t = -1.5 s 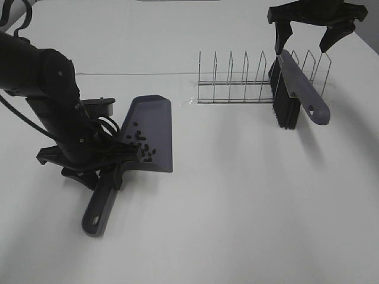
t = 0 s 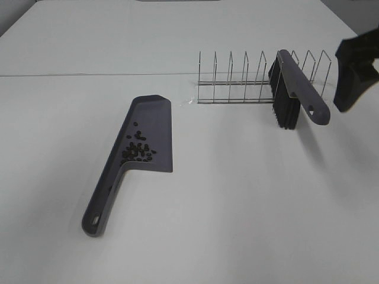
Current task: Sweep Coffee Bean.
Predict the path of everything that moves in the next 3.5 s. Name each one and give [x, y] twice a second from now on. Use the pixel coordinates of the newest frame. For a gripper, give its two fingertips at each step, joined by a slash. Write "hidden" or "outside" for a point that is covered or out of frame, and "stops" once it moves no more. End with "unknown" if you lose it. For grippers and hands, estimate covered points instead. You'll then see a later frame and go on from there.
right gripper: [342, 112]/[378, 111] [375, 189]/[378, 188] outside outside outside outside outside outside

